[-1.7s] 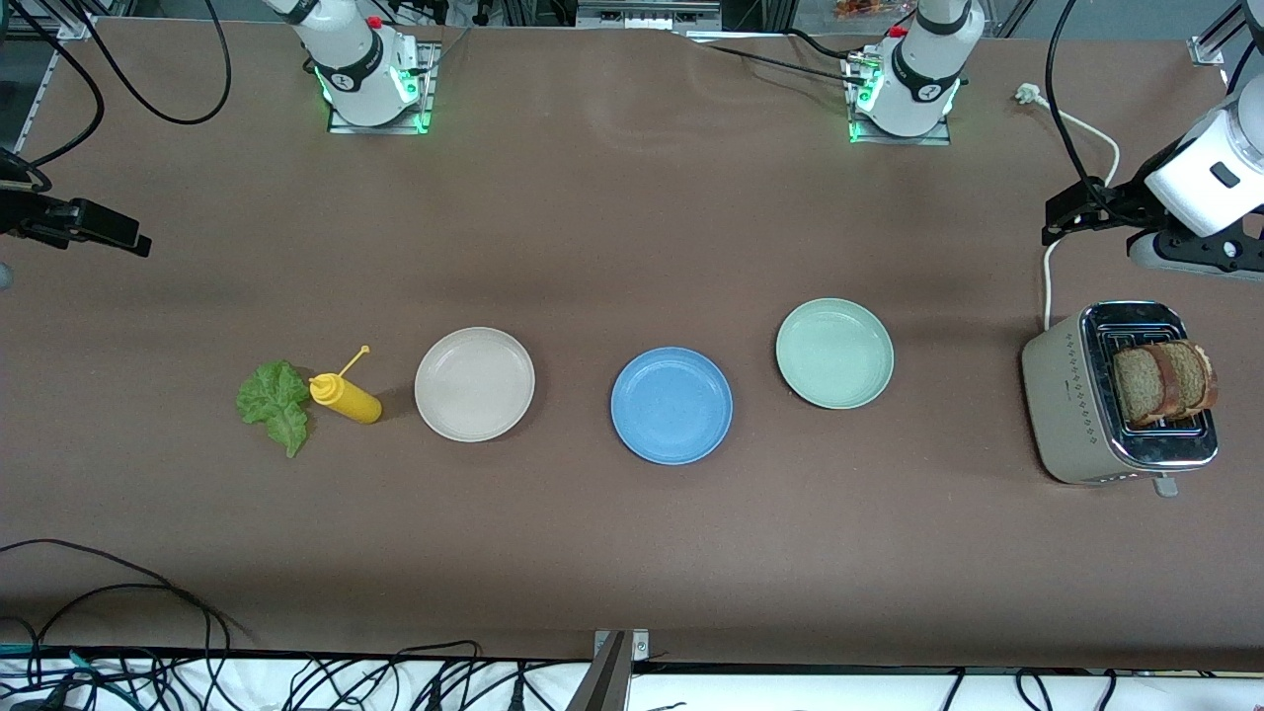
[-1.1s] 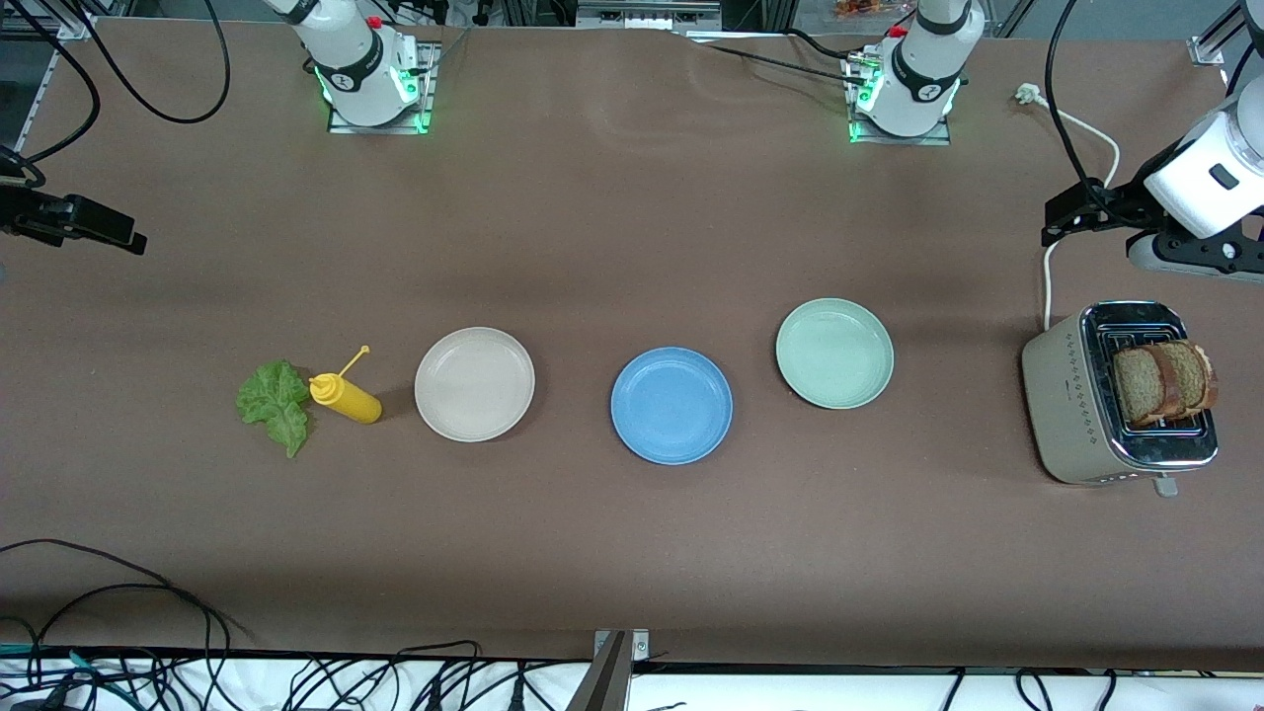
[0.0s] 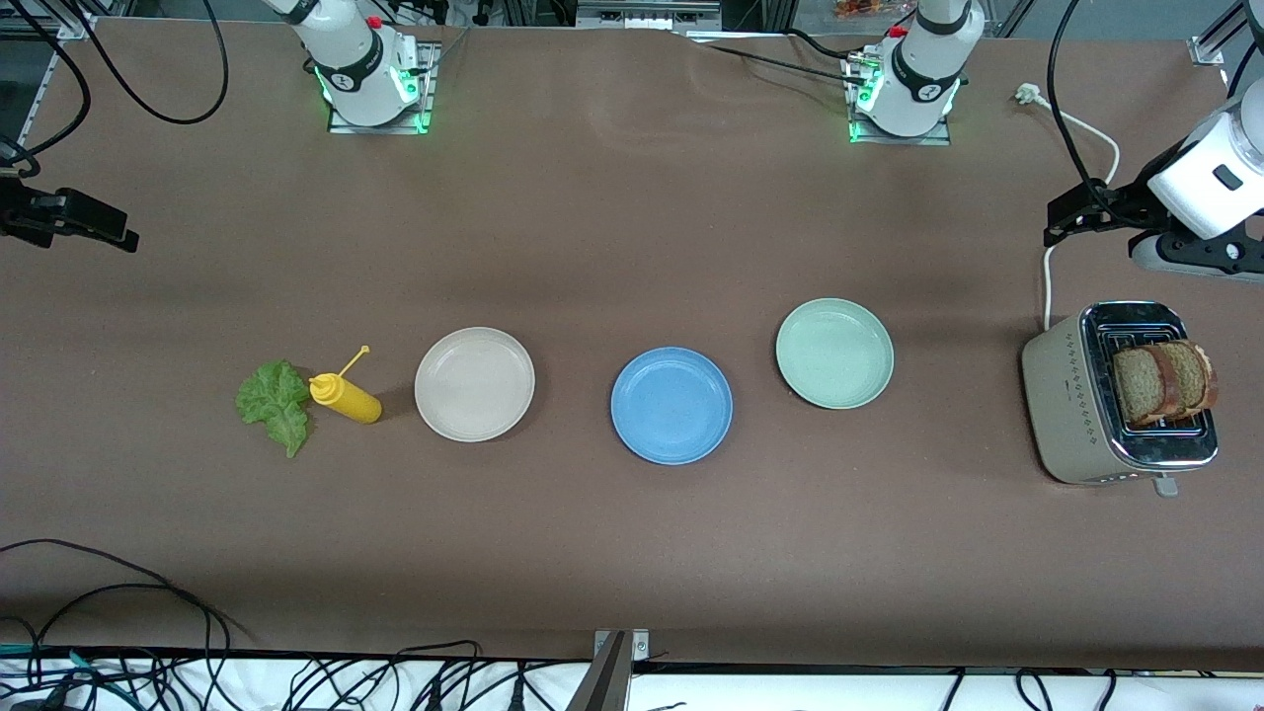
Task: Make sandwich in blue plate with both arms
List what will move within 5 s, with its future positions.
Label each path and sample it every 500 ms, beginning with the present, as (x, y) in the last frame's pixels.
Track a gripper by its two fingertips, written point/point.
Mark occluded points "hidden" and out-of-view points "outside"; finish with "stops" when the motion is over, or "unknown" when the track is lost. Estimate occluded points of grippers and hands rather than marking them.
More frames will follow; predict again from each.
robot's left gripper: (1049, 238)/(1127, 248) (1051, 239)/(1129, 249) (1053, 239)/(1131, 248) (1054, 242)/(1131, 251) (1059, 243)/(1136, 252) (1058, 246)/(1135, 254) (1060, 252)/(1136, 259) (1102, 288)/(1177, 288) (1132, 326)/(1205, 321) (1132, 357)/(1203, 356) (1134, 370)/(1203, 373)

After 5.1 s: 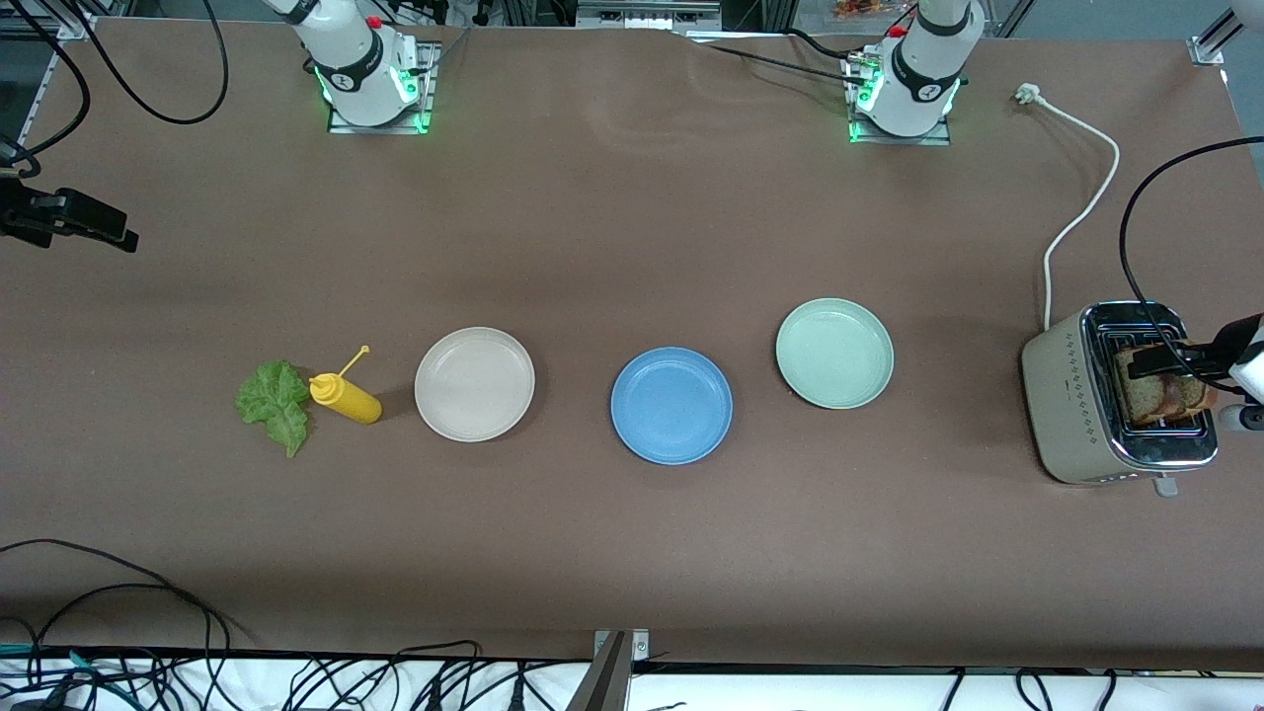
brown bread slice: (1130, 387) (1130, 387) (1130, 387) (1130, 387) (1132, 387) (1140, 385) (1141, 383) (1119, 381) (1098, 379) (997, 375) (888, 367)
robot's left gripper: (1132, 371)/(1200, 374) (1115, 379)/(1180, 382) (1115, 378)/(1177, 382) (1128, 380)/(1151, 382) (1136, 382)/(1145, 383) (1151, 386)/(1158, 386) (1179, 377)/(1186, 377) (1179, 360)/(1187, 361) (1122, 360)/(1129, 362) (1020, 363)/(1027, 365) (901, 351)/(908, 353)

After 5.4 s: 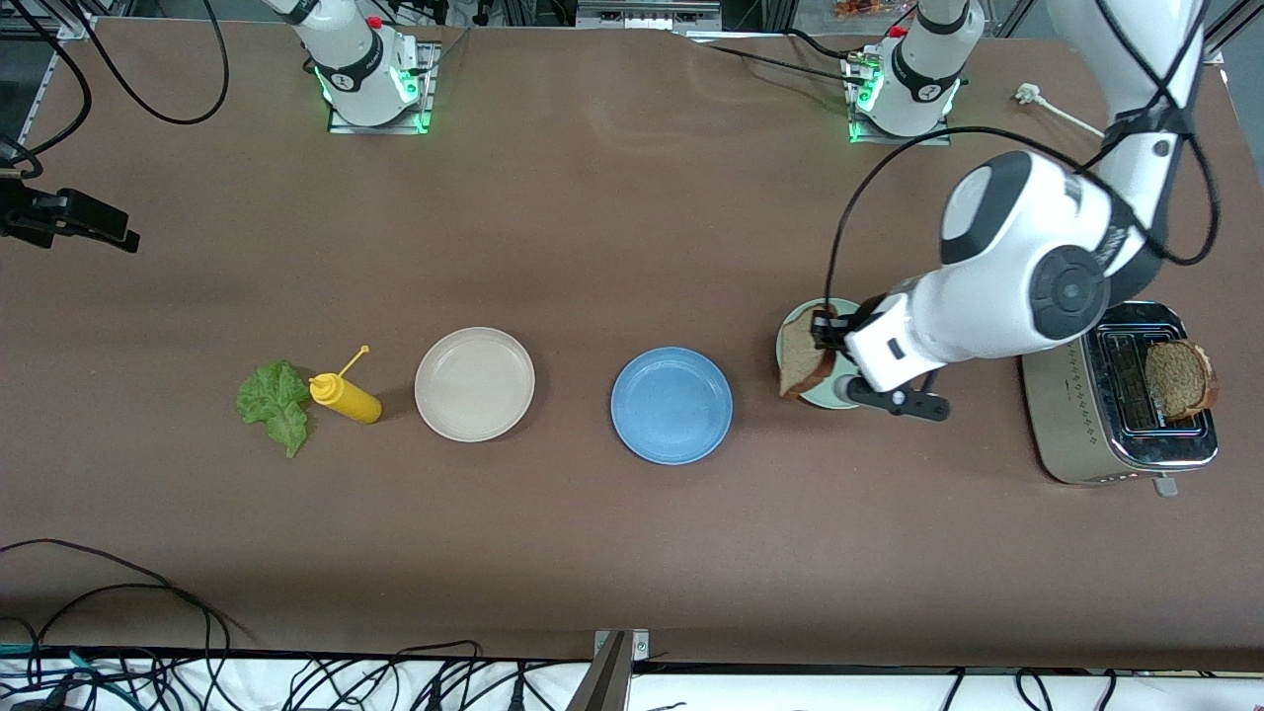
brown bread slice: (804, 354) (733, 352) (689, 365) (658, 375) (654, 379) (660, 382) (666, 384) (670, 386) stops
robot's left gripper: (818, 339)/(824, 341) (745, 336)/(750, 338) (697, 351)/(702, 352) (662, 365)/(667, 366) (662, 369)/(667, 370) (668, 378)/(686, 380) (670, 386)/(718, 392) (676, 393)/(726, 401) (721, 387)/(776, 398) (792, 364)/(854, 372) (856, 340)/(924, 345)

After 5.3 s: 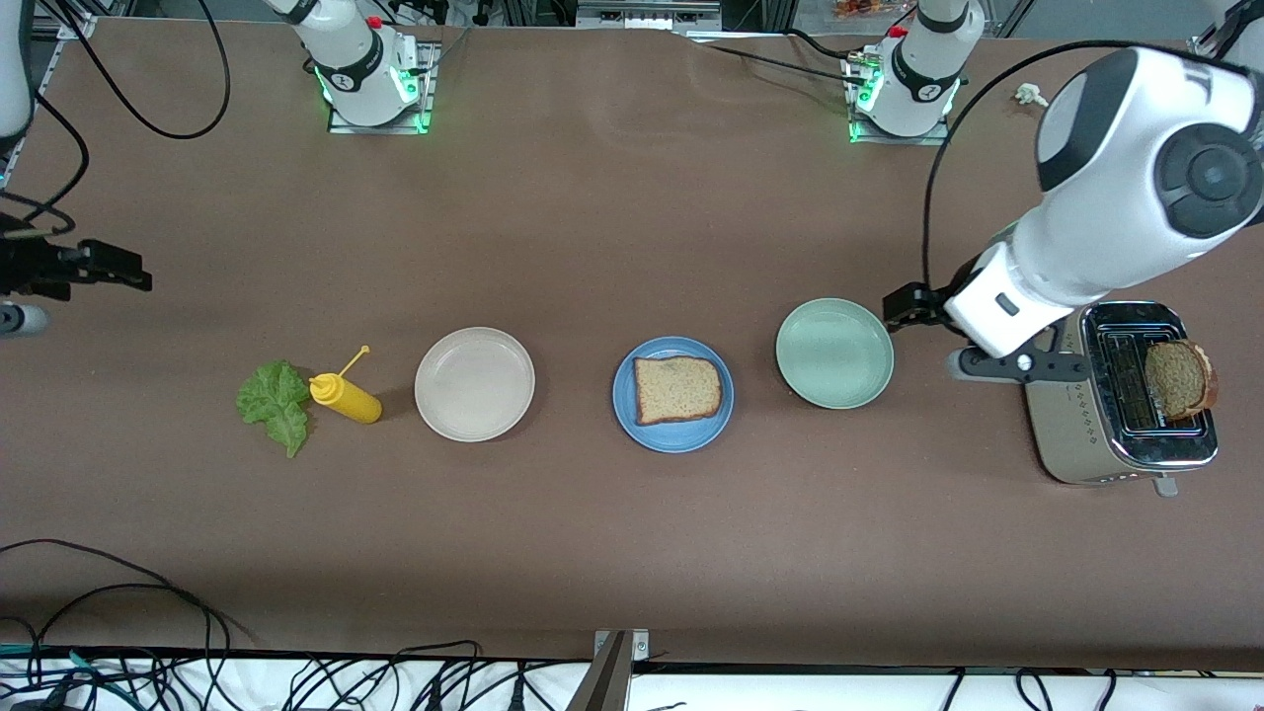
robot's left gripper: (892, 323)/(963, 328) (953, 294)/(1028, 299) (1027, 259)/(1106, 266) (1056, 243)/(1134, 251) (1055, 239)/(1131, 248) (1058, 241)/(1136, 250) (1060, 241)/(1138, 250) stops
robot's right gripper: (69, 291)/(145, 282) (105, 340)/(175, 332) (136, 372)/(199, 365) (191, 408)/(247, 404) (212, 410)/(265, 405) (224, 411)/(276, 405) (247, 410)/(297, 403) (256, 408)/(296, 401) (276, 406)/(280, 405) (278, 408)/(280, 407) (262, 391)/(264, 390)

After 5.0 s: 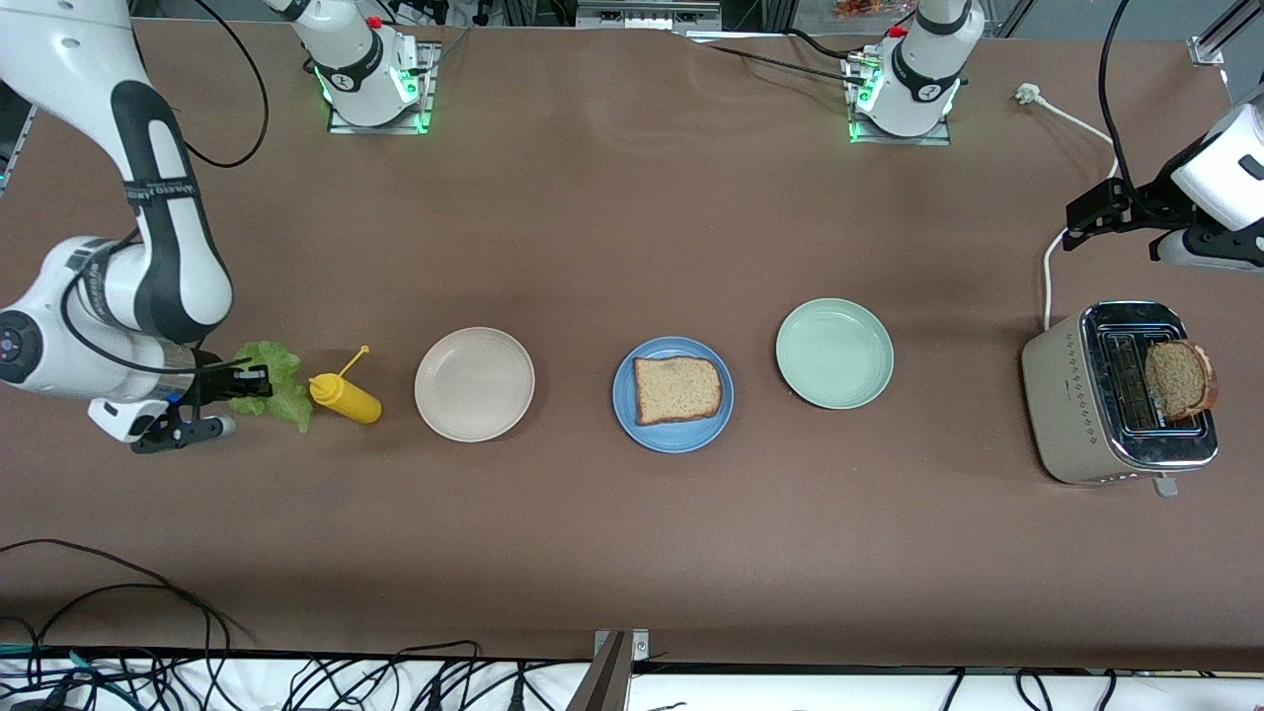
green lettuce leaf: (271, 383) (252, 355) (232, 328) (319, 326) (413, 327) (508, 328) (601, 343) (657, 361) (674, 370) stops
robot's right gripper: (263, 392)/(265, 392) (240, 363)/(242, 362) (223, 333)/(226, 333) (301, 329)/(304, 329) (394, 327)/(397, 328) (493, 334)/(496, 335) (582, 345)/(585, 346) (648, 363)/(650, 365) (659, 371)/(662, 373) (659, 375)/(661, 376) (661, 373)/(671, 381)

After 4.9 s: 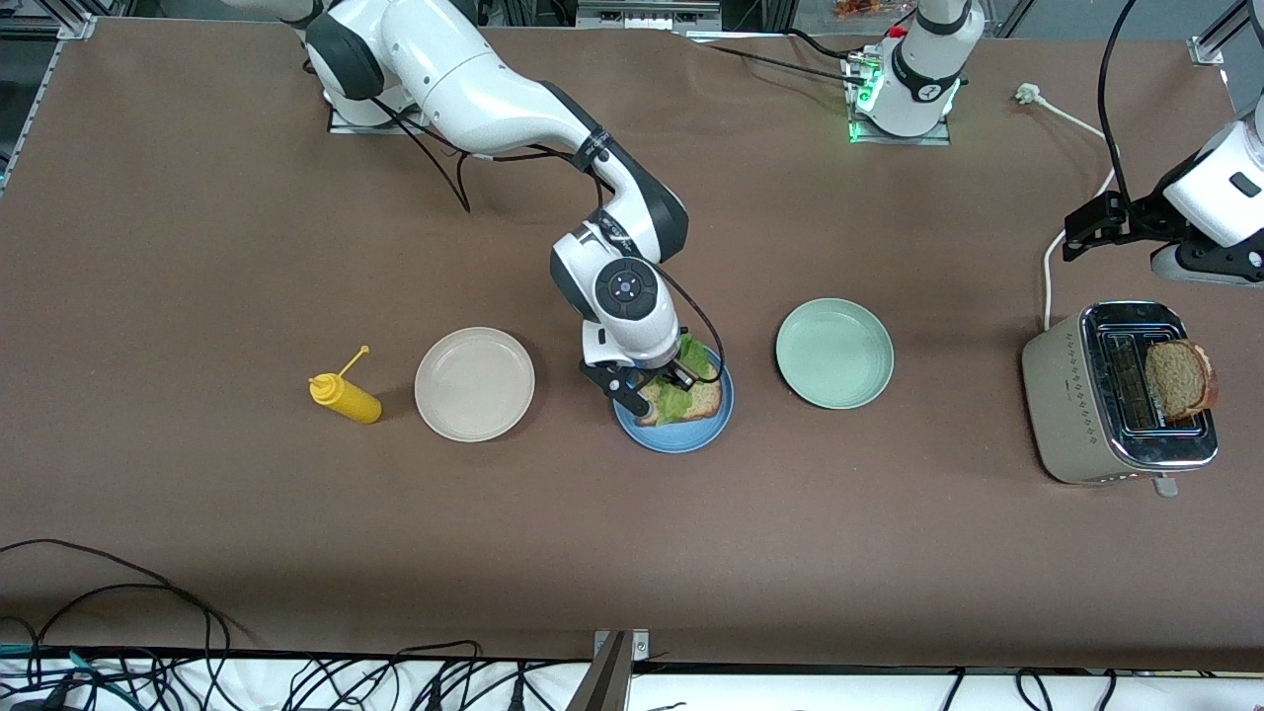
robot's left gripper: (1068, 253)/(1148, 262) (1068, 253)/(1148, 262) (1068, 254)/(1148, 263) (1067, 257)/(1147, 266) (1079, 279)/(1159, 286) (1121, 310)/(1201, 313) (1139, 337)/(1217, 341) (1159, 355)/(1234, 364) (1160, 365)/(1230, 377) stops
robot's right gripper: (663, 374)/(668, 378) (648, 371)/(680, 394) (592, 367)/(643, 394) (494, 357)/(554, 375) (391, 335)/(457, 341) (282, 320)/(353, 312) (212, 292)/(285, 282) (179, 273)/(252, 266) (122, 259)/(199, 255) (112, 253)/(188, 250) (90, 248)/(167, 247)

